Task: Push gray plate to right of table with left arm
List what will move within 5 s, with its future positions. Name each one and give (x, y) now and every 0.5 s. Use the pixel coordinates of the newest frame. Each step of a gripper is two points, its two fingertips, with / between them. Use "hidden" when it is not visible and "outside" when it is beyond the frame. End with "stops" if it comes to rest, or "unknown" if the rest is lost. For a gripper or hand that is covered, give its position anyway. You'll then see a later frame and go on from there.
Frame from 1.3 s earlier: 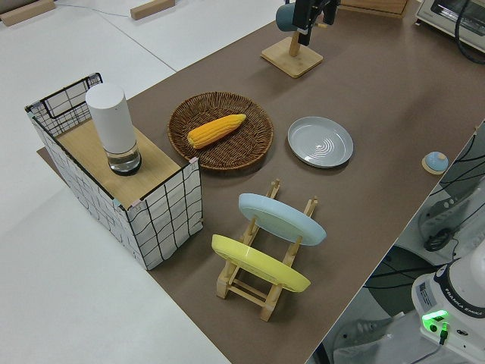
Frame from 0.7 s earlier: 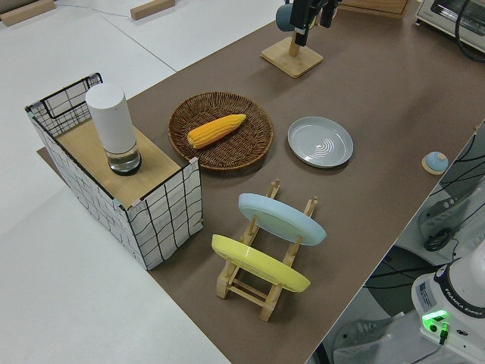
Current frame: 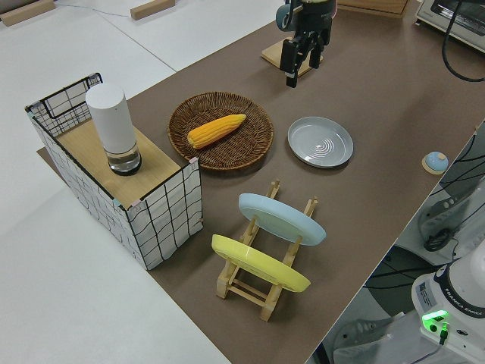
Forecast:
gray plate: (321, 142) (321, 142) (321, 142) (321, 142) (321, 142) (321, 142) (323, 142) (324, 142) (342, 130) (359, 119) (373, 109)
black robot gripper: (291, 86)/(314, 67) (297, 118)/(316, 98) (302, 150)/(319, 128) (307, 175)/(321, 152) (309, 174)/(319, 156) (310, 172)/(318, 158) (312, 168)/(317, 160) (314, 165)/(316, 161) (333, 152)/(335, 148) (353, 140)/(355, 136) (369, 131)/(372, 126)

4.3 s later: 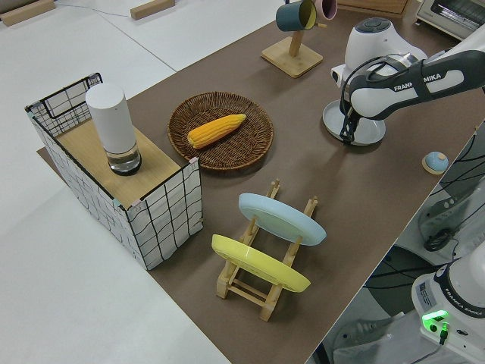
gray plate: (354, 122) (368, 113) (383, 103) (394, 95) (401, 88) (402, 84) stops
black robot gripper: (347, 143)/(349, 140) (364, 134)/(366, 130) (381, 124)/(383, 120) (394, 116)/(396, 112) (402, 109)/(405, 105) (403, 106)/(408, 99) (389, 101)/(395, 89) (375, 97)/(381, 80) (358, 92)/(366, 71) (321, 86)/(340, 66) (302, 57)/(328, 41)

